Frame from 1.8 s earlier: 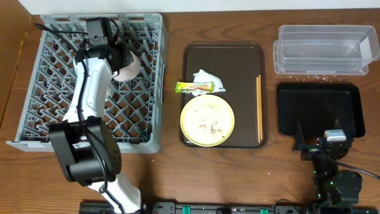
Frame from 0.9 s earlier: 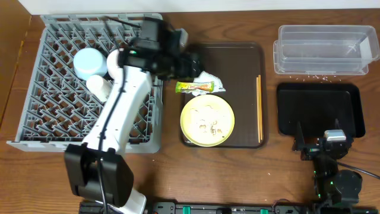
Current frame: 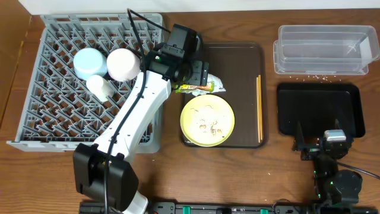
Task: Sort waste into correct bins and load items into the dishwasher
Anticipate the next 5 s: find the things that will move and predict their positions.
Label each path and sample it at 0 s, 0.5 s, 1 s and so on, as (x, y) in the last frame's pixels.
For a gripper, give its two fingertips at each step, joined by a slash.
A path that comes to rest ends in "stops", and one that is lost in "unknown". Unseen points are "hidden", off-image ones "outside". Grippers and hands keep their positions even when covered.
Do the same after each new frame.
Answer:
robot's left gripper: (179, 71)/(203, 74) (109, 73)/(134, 60) (73, 95)/(93, 72) (73, 95)/(90, 70) stops
robot's right gripper: (299, 121)/(334, 120) (299, 121)/(334, 120) (299, 121)/(334, 120) (299, 116)/(337, 112) (324, 121)/(376, 115) (279, 41)/(312, 20) (205, 62)/(220, 39) (183, 99)/(196, 79) (182, 88)/(193, 69) (190, 98)/(199, 82) (193, 88)/(195, 84)

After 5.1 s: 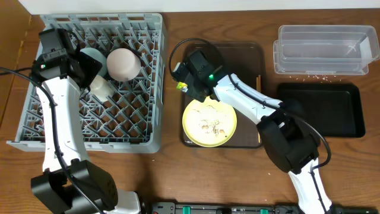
yellow-green snack wrapper: (195, 87) (188, 58) (249, 33) (270, 39) (291, 45) (311, 52) stops
crumpled white napkin: hidden (208, 86) (208, 86) (208, 86) (208, 86) (208, 86) (208, 86) (213, 86) (254, 40) (331, 40) (326, 54)
robot's right gripper: (194, 86)/(195, 85) (188, 66)/(188, 66) (255, 28)/(255, 28) (323, 30)/(323, 30) (284, 15)/(302, 29) (204, 48)/(226, 41) (202, 82)/(218, 75) (213, 80)/(213, 80) (276, 27)/(276, 27) (341, 31)/(343, 33) (324, 20)/(345, 37)

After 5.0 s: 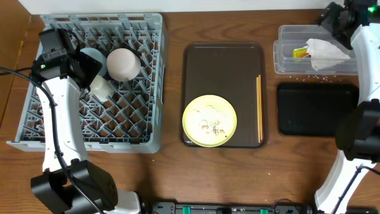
wooden chopstick: (258, 109) (258, 109) (258, 109) (258, 109) (257, 109) (256, 109) (239, 77) (209, 42) (174, 32) (146, 55) (142, 75)
robot's right gripper: (324, 20)/(345, 37) (249, 45)/(273, 43) (244, 73)/(256, 72) (251, 100)/(261, 100) (250, 101)/(260, 101) (252, 100)/(256, 100) (242, 75)/(242, 75) (212, 27)/(212, 27) (175, 19)/(175, 19) (147, 46)/(147, 46) (148, 50)/(156, 52)

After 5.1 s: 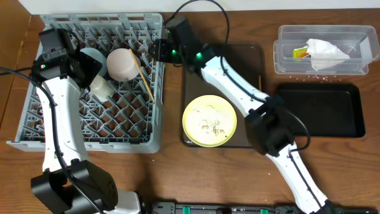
robot's left gripper: (74, 95)/(90, 69) (74, 95)/(90, 69) (74, 95)/(90, 69) (74, 95)/(90, 69) (78, 90)/(92, 64) (121, 48)/(140, 33) (115, 49)/(134, 36) (123, 53)/(137, 45) (126, 52)/(134, 48) (124, 52)/(129, 49) (125, 52)/(128, 50)
robot's right gripper: (151, 49)/(160, 51) (152, 33)/(162, 31) (137, 55)/(156, 43) (220, 17)/(249, 14) (260, 13)/(289, 16) (263, 13)/(293, 16) stops

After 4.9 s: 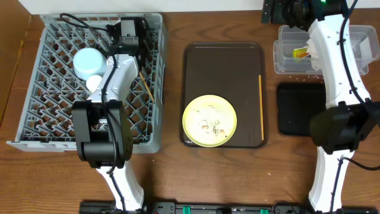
wooden chopstick: (142, 75) (142, 75) (144, 72) (152, 69) hidden hidden hidden hidden hidden hidden hidden
wooden chopstick: (261, 108) (261, 108) (261, 108) (261, 108) (261, 108) (261, 108) (261, 108) (261, 108) (258, 108) (254, 108) (251, 109)
robot's left gripper: (125, 52)/(128, 50) (127, 48)/(128, 48) (135, 42)/(136, 41) (137, 43)/(152, 35) (166, 43)/(180, 36) (227, 66)/(243, 65) (241, 84)/(258, 87) (250, 91)/(266, 96) (246, 88)/(260, 93) (249, 88)/(255, 90) (244, 85)/(250, 87)
robot's right gripper: (263, 13)/(293, 16) (261, 13)/(291, 16) (259, 14)/(289, 16) (259, 14)/(289, 16) (259, 14)/(289, 16) (259, 14)/(289, 16) (256, 13)/(286, 17) (255, 13)/(284, 18) (258, 12)/(287, 17) stops

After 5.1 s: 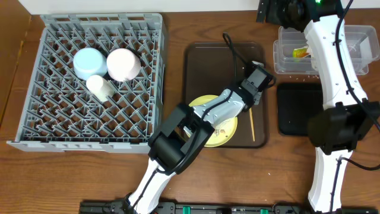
wooden chopstick: (250, 109) (250, 108) (250, 107) (249, 106) (208, 85) (167, 64) (148, 69) (146, 79) (150, 89) stops
robot's left gripper: (244, 85)/(250, 86) (247, 84)/(248, 85) (247, 85)/(248, 85) (258, 77)/(259, 78) (235, 56)/(236, 56) (166, 33)/(167, 33) (142, 43)/(144, 43) (142, 44)/(152, 45) (133, 42)/(152, 42) (57, 78)/(82, 62) (45, 91)/(66, 70)
robot's right gripper: (258, 12)/(288, 18) (259, 12)/(288, 18) (259, 12)/(288, 18) (259, 12)/(288, 18) (259, 12)/(288, 18) (259, 12)/(288, 18) (259, 12)/(288, 18) (259, 12)/(288, 18) (259, 12)/(288, 18) (252, 14)/(279, 22) (224, 67)/(242, 62)

